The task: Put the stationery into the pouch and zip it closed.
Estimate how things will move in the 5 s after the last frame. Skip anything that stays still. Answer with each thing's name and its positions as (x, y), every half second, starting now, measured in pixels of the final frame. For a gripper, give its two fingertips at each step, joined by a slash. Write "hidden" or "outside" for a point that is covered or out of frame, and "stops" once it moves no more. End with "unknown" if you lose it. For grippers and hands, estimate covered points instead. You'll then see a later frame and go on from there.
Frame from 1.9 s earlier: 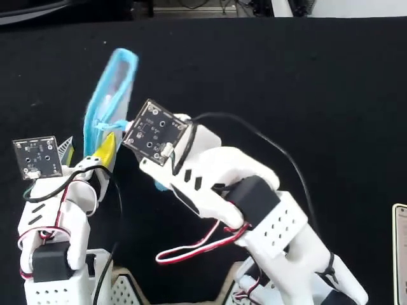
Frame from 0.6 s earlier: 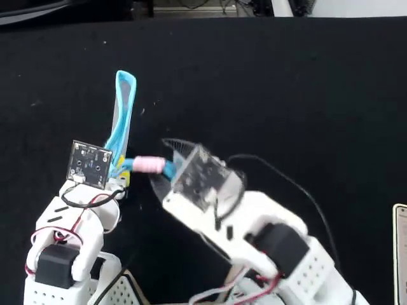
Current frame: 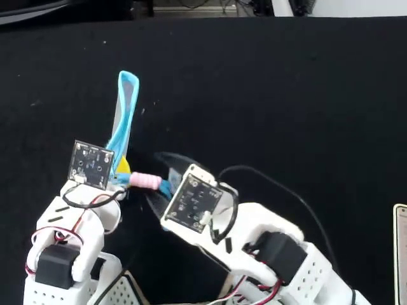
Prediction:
blue mesh zipper pouch: (121, 133) (129, 137) (130, 134) (130, 130) (130, 126) (142, 127) (143, 128) (141, 126) (144, 128) (143, 128) (141, 122)
left gripper: (118, 155)/(123, 155) (127, 165)/(134, 167) (125, 166)/(132, 169) (123, 166)/(129, 168) (122, 160)/(128, 161) (132, 167)/(138, 170) (132, 167)/(138, 170) (130, 166)/(136, 168) (134, 167)/(139, 169) (134, 167)/(139, 169) (129, 161)/(135, 163)
right gripper: (144, 189)/(155, 154) (157, 166)/(162, 153) (164, 156)/(168, 143) (167, 156)/(172, 139) (153, 183)/(166, 154) (137, 182)/(150, 153) (134, 179)/(151, 151) (132, 177)/(149, 148) (135, 177)/(140, 166) (157, 154)/(162, 149) (145, 170)/(157, 149)

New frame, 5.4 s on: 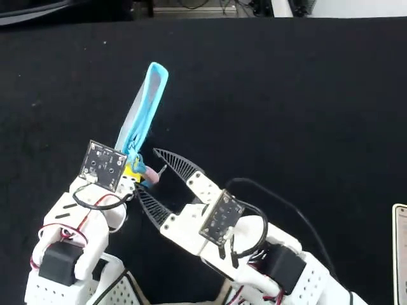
left gripper: (125, 156)/(132, 158) (130, 158)/(136, 160) (129, 157)/(135, 159) (129, 157)/(135, 159) (133, 158)/(139, 160) stops
right gripper: (135, 183)/(153, 149) (141, 176)/(158, 146) (140, 174)/(151, 154) (145, 168)/(153, 151) (158, 158)/(164, 146) (175, 133)/(180, 130) (161, 173)/(176, 141) (148, 180)/(153, 147) (150, 169)/(154, 140) (153, 158)/(155, 134) (155, 152)/(156, 132)

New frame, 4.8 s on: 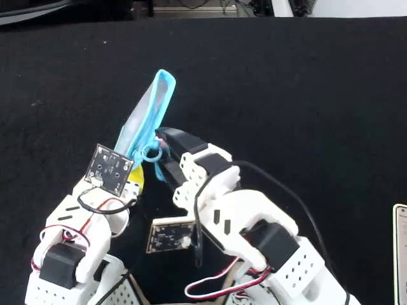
blue mesh zipper pouch: (144, 123) (144, 123) (144, 123) (142, 121) (140, 119) (138, 117) (137, 117) (136, 116) (138, 119) (135, 121) (133, 122)
left gripper: (134, 159)/(141, 162) (134, 159)/(141, 162) (134, 159)/(141, 162) (132, 155)/(138, 157) (130, 150)/(136, 152) (128, 147)/(135, 149) (129, 146)/(136, 148) (129, 146)/(136, 148) (138, 156)/(145, 159) (129, 145)/(148, 150) (126, 142)/(144, 146)
right gripper: (155, 151)/(156, 130) (154, 161)/(154, 138) (150, 153)/(152, 145) (151, 128)/(154, 121) (153, 102)/(157, 96) (155, 81)/(159, 76) (158, 75)/(163, 70) (162, 69)/(166, 64) (170, 91)/(176, 85) (166, 96)/(172, 90) (164, 98)/(170, 92)

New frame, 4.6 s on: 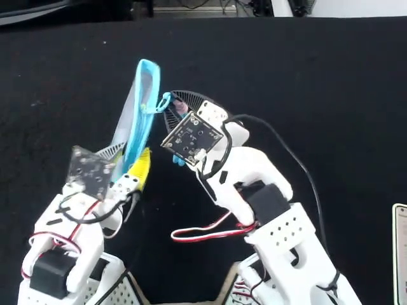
blue mesh zipper pouch: (134, 121) (133, 122) (134, 122) (133, 121) (129, 118) (140, 120) (164, 134) (176, 141) (176, 141) (170, 144) (158, 151)
left gripper: (127, 142)/(148, 147) (126, 142)/(143, 145) (125, 142)/(137, 144) (124, 141)/(135, 143) (122, 136)/(133, 139) (121, 143)/(141, 147) (120, 144)/(142, 149) (122, 147)/(144, 152) (125, 149)/(145, 154) stops
right gripper: (165, 98)/(170, 91) (164, 98)/(169, 92) (162, 96)/(167, 90) (155, 85)/(160, 79) (146, 72)/(151, 66) (166, 79)/(171, 72) (163, 99)/(169, 92) (202, 113)/(210, 104) (253, 117)/(268, 110) (247, 119)/(264, 113) (221, 119)/(234, 110)

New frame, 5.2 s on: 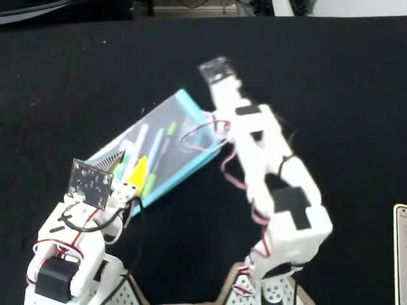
blue mesh zipper pouch: (153, 154) (152, 154) (152, 154) (152, 154) (152, 154) (151, 154) (149, 151) (146, 149) (144, 146) (141, 143) (140, 141)
left gripper: (125, 150)/(146, 156) (125, 150)/(146, 156) (125, 150)/(146, 156) (125, 150)/(146, 156) (125, 151)/(146, 156) (125, 151)/(146, 157) (125, 151)/(146, 157) (127, 153)/(148, 159) (136, 163)/(158, 171) (146, 173)/(168, 183) (157, 177)/(179, 190)
right gripper: (212, 119)/(224, 109) (193, 124)/(206, 111) (205, 119)/(221, 104) (209, 126)/(217, 110) (206, 126)/(210, 110) (204, 118)/(206, 112) (200, 113)/(203, 107) (194, 112)/(198, 106) (182, 108)/(185, 102) (169, 105)/(173, 97) (161, 102)/(165, 94)

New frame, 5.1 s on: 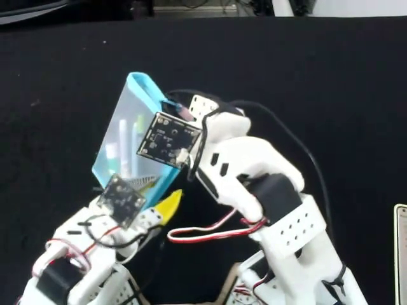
blue mesh zipper pouch: (141, 140) (148, 133) (154, 126) (151, 123) (148, 120) (154, 129) (153, 130) (148, 125) stops
left gripper: (160, 177)/(181, 189) (135, 165)/(159, 175) (116, 155)/(143, 163) (118, 150)/(150, 166) (120, 146)/(158, 170) (113, 144)/(153, 168) (123, 146)/(153, 167) (130, 150)/(145, 158) (134, 150)/(146, 154) stops
right gripper: (161, 102)/(165, 94) (160, 101)/(165, 94) (158, 103)/(163, 95) (152, 111)/(156, 103) (145, 120)/(149, 112) (144, 118)/(149, 111) (149, 118)/(154, 110) (159, 111)/(163, 104) (170, 98)/(174, 92) (176, 77)/(180, 71) (176, 66)/(180, 60)

